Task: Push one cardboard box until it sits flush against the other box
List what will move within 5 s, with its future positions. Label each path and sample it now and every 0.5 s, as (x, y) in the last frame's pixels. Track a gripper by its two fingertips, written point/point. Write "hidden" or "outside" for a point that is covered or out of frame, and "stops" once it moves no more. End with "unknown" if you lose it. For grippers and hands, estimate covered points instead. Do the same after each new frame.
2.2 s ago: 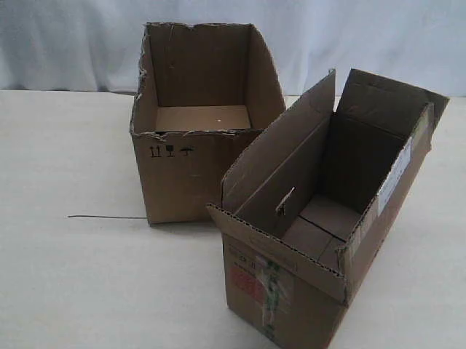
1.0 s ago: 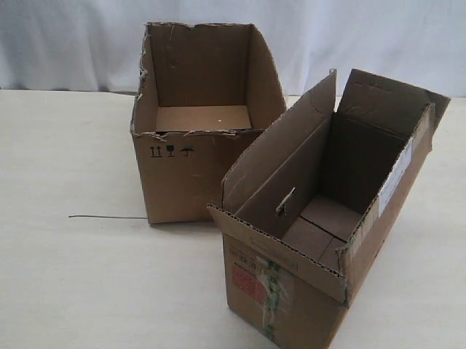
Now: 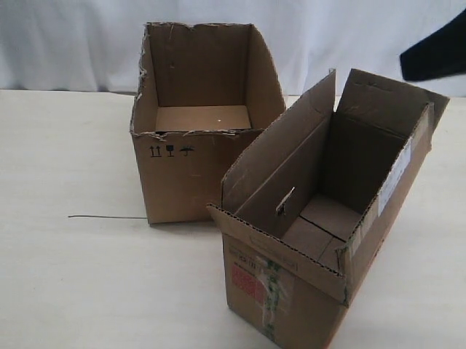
narrow cardboard box with green tape: (323, 207) (323, 207) (323, 207) (326, 206) (333, 205) (335, 190) (338, 176) (342, 161) (343, 152) stops
robot's right gripper: (409, 62)/(412, 63) (296, 199)/(299, 195) (261, 284)/(265, 277) (253, 320)/(256, 313) outside (320, 310)/(322, 304) (341, 240)/(342, 235) (348, 203)/(349, 199) (346, 191)/(346, 186) (356, 223)/(358, 219) (333, 300)/(338, 297)

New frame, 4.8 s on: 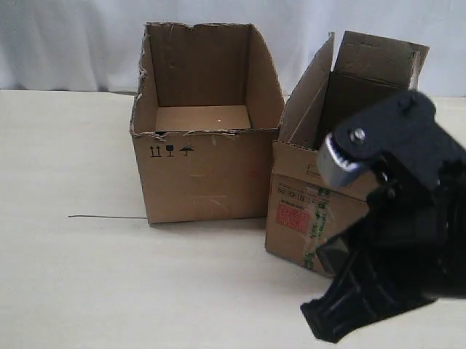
narrow cardboard box with green tape: (343, 153) (343, 153) (343, 153) (343, 153) (343, 153) (344, 152) (351, 145) (364, 134) (368, 129) stops
robot's right gripper: (325, 251)/(329, 248) (345, 278)/(350, 276) (371, 246)/(376, 245) (355, 260)/(360, 259) (346, 247)/(351, 245) (361, 220)/(366, 218) (368, 210)/(373, 209) (394, 193)/(399, 192) (390, 206)/(394, 206) outside outside

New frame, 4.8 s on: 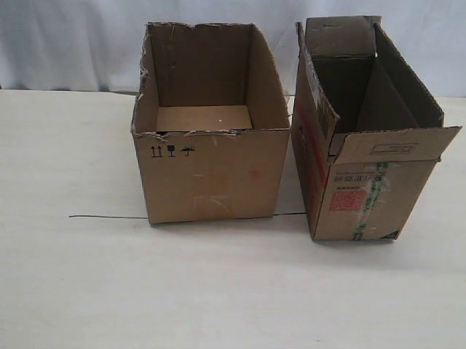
narrow cardboard box with green tape: (368, 129) (368, 129) (368, 129) (368, 129) (368, 129) (368, 129) (368, 129) (368, 129) (368, 129) (368, 129) (358, 129)
robot's right gripper: outside outside outside outside outside outside outside outside outside (444, 136)/(446, 138) (380, 136)/(381, 139)

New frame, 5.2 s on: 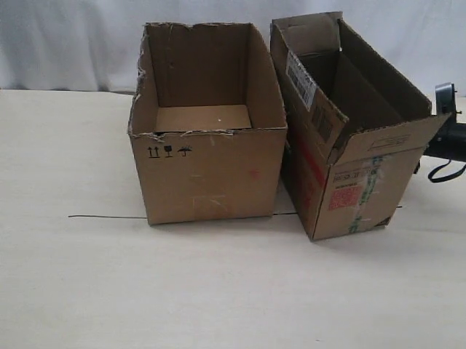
narrow cardboard box with green tape: (351, 128) (331, 125) (331, 125) (331, 125) (331, 125) (326, 114) (324, 109) stops
robot's right gripper: (358, 128)/(359, 130) (332, 129)/(333, 131) (439, 106)/(440, 108) (415, 190)/(419, 190) (365, 214)/(368, 213) (314, 186)/(317, 185) (294, 166)/(297, 165) (300, 144)/(304, 143) (445, 141)/(448, 142) (378, 139)/(380, 141) (361, 149)/(363, 151)

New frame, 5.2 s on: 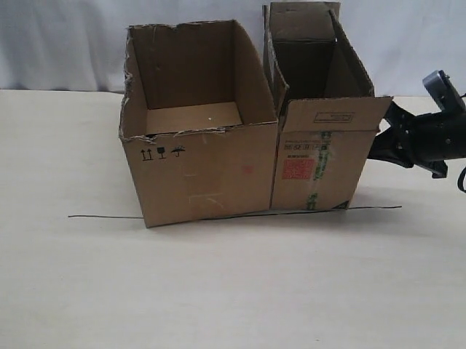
robot's right gripper: (359, 150)/(361, 151) (377, 128)/(379, 129) (365, 113)/(367, 115) outside outside outside outside outside outside stops

